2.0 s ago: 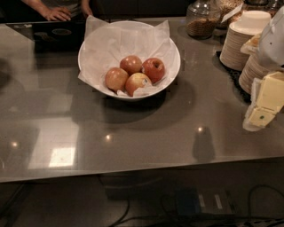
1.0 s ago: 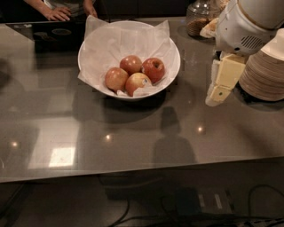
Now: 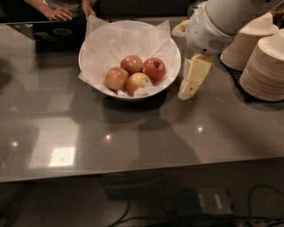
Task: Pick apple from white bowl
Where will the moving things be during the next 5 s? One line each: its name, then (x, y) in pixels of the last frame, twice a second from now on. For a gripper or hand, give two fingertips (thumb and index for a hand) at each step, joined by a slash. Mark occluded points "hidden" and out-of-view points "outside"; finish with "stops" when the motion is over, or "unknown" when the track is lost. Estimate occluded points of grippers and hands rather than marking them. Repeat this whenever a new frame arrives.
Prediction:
robot gripper: (183, 97)/(173, 33) (175, 92)/(164, 30) (167, 86)/(154, 27) (158, 73)/(152, 45) (155, 61)/(153, 58) (160, 73)/(154, 45) (166, 82)/(154, 31) (166, 83)/(154, 35) (160, 79)/(152, 41) (158, 81)/(151, 43) (155, 81)/(148, 46)
human hand on the left: (71, 14)/(72, 19) (71, 14)/(72, 19) (71, 15)/(71, 19) (71, 15)/(73, 20) (70, 14)/(72, 20) (71, 15)/(71, 20) (71, 16)/(72, 20) (71, 14)/(73, 19) (48, 20)/(43, 22) (48, 8)/(46, 12) outside
human hand on the right: (87, 18)/(94, 19) (87, 18)/(94, 19) (86, 19)/(94, 19) (86, 19)/(94, 19) (87, 19)/(94, 19) (86, 19)/(93, 19) (86, 19)/(93, 19) (90, 16)/(96, 17) (70, 4)/(72, 7) (57, 9)/(59, 13) (68, 23)/(71, 27)

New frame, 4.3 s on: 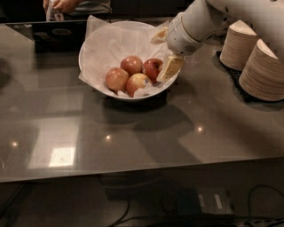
dark red apple with sticker: (154, 70) (154, 70) (154, 70) (154, 71) (154, 71) (154, 71) (154, 71) (154, 71) (152, 68) (150, 64) (145, 58)
robot gripper: (159, 81)/(151, 42) (156, 81)/(149, 45) (154, 84)/(146, 49) (152, 87)/(144, 52) (152, 88)/(144, 54) (153, 88)/(145, 57) (152, 86)/(146, 59) (152, 85)/(146, 60) (150, 82)/(145, 57) (148, 78)/(143, 52) (145, 73)/(139, 46)
human hand on the right: (53, 4)/(55, 9) (64, 19)/(67, 23) (45, 21)/(48, 25) (26, 19)/(29, 22) (34, 12)/(38, 14) (38, 4)/(43, 7) outside outside outside outside outside

